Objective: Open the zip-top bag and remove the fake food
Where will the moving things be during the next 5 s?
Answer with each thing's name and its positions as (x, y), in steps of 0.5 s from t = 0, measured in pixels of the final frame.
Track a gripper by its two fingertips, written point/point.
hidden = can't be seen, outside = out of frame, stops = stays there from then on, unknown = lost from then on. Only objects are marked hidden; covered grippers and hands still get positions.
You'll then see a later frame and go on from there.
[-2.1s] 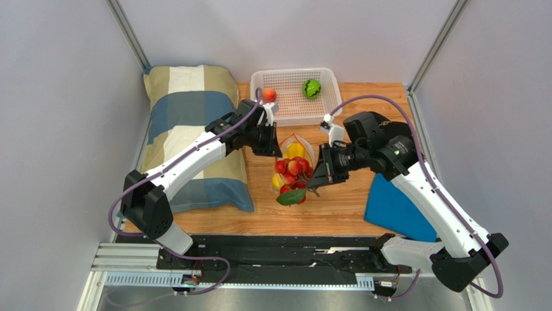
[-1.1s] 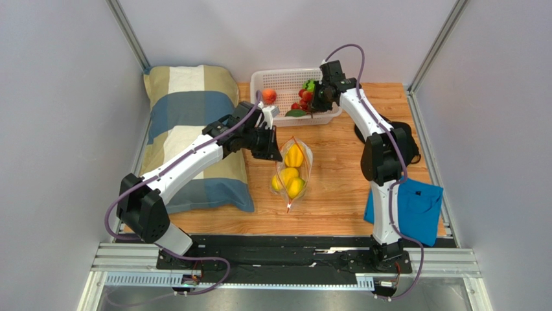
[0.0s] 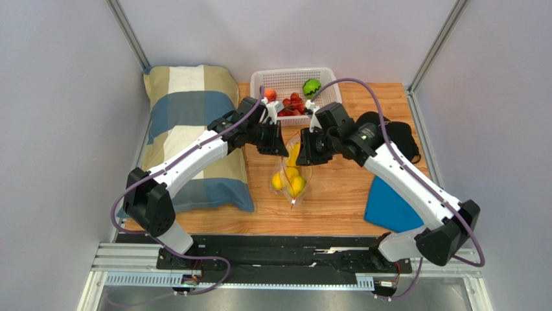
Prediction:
clear zip-top bag: (292, 171) (293, 174) (291, 176) (291, 179) (289, 181) (286, 180) (286, 179) (288, 179) (294, 178) (312, 172) (310, 177)
round yellow lemon: (297, 185) (300, 191) (298, 193) (294, 193) (298, 171) (305, 119) (315, 107) stops
oblong yellow mango: (284, 178) (284, 178) (281, 178) (278, 178) (275, 177) (274, 177) (273, 177) (275, 177) (284, 181) (301, 187) (306, 191)
yellow bell pepper: (295, 155) (297, 156) (297, 155) (296, 156) (294, 155) (292, 157) (292, 158) (290, 161) (295, 163) (300, 162) (293, 171)
robot's left gripper: (289, 155)/(289, 155) (295, 161)/(295, 161) (297, 167)/(297, 167) (296, 170)/(296, 170) (292, 167)/(292, 167) (288, 171)/(288, 171) (294, 166)/(294, 166) (299, 164)/(299, 164) (314, 157)/(314, 157) (315, 149)/(315, 149) (297, 159)/(297, 159)
robot's right gripper: (298, 163)/(302, 162) (297, 182)/(301, 182) (294, 191)/(307, 190) (292, 189)/(296, 189) (305, 176)/(312, 175) (310, 111)/(317, 112) (315, 100)/(325, 102) (321, 129)/(334, 131) (311, 169)/(315, 169) (311, 164)/(317, 165) (300, 175)/(311, 176)

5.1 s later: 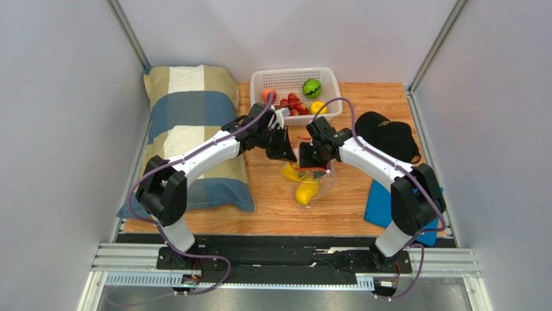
clear zip-top bag: (310, 177) (311, 182) (311, 184) (319, 178) (316, 168) (307, 175) (306, 176) (309, 175) (309, 176) (310, 181) (309, 185)
oblong yellow mango: (307, 191) (307, 196) (308, 188) (304, 160) (295, 147) (291, 137) (309, 103) stops
yellow bell pepper: (292, 172) (294, 177) (300, 178) (315, 175) (311, 163) (298, 175) (299, 178) (299, 177) (299, 177) (297, 179) (296, 181)
robot's left gripper: (297, 161)/(297, 161) (296, 167)/(296, 167) (294, 171)/(294, 171) (298, 164)/(298, 164) (293, 159)/(293, 159) (288, 163)/(288, 163) (288, 169)/(288, 169) (291, 163)/(291, 163) (292, 163)/(292, 163) (292, 168)/(292, 168) (287, 170)/(287, 170)
robot's right gripper: (299, 176)/(312, 177) (300, 190)/(319, 192) (300, 179)/(316, 179) (296, 159)/(310, 155) (286, 139)/(298, 136) (285, 122)/(295, 126) (304, 97)/(316, 101) (310, 99)/(332, 103) (305, 154)/(314, 151) (304, 176)/(307, 176) (290, 184)/(308, 180)

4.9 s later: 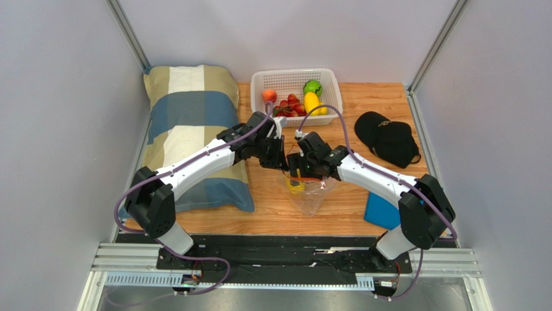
clear zip-top bag: (310, 185) (302, 187) (306, 179) (309, 176) (308, 175) (304, 174) (305, 178) (304, 181) (300, 181) stops
yellow bell pepper: (296, 181) (294, 182) (297, 178) (298, 176) (296, 171) (294, 172) (290, 175) (290, 165) (291, 106) (297, 86) (297, 95)
robot's left gripper: (289, 170)/(289, 170) (281, 181)/(281, 181) (282, 176)/(282, 176) (283, 168)/(283, 168) (287, 165)/(287, 165) (285, 164)/(285, 164) (278, 167)/(278, 167) (281, 167)/(281, 167) (280, 169)/(280, 169) (275, 169)/(275, 169) (278, 161)/(278, 161)
robot's right gripper: (292, 183)/(309, 180) (285, 189)/(301, 184) (293, 184)/(306, 180) (296, 196)/(308, 190) (299, 183)/(311, 177) (286, 181)/(300, 179) (286, 182)/(300, 183) (284, 189)/(295, 188) (283, 109)/(295, 112) (292, 95)/(304, 97) (288, 93)/(309, 93)

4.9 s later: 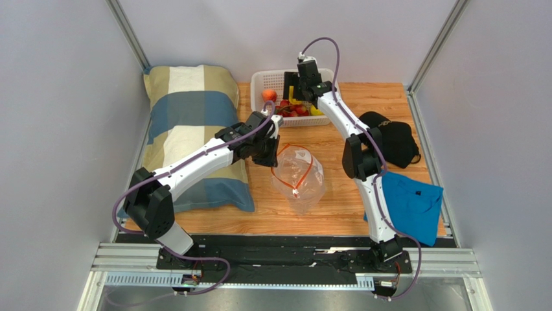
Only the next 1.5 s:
clear zip-top bag: (298, 177) (310, 171) (316, 175) (318, 179)
robot's left gripper: (277, 165)/(277, 165) (274, 148)/(274, 148) (301, 156)/(301, 156) (320, 171)/(322, 171)
robot's right gripper: (288, 94)/(309, 95) (292, 86)/(315, 88) (326, 126)/(353, 129) (346, 156)/(374, 163)

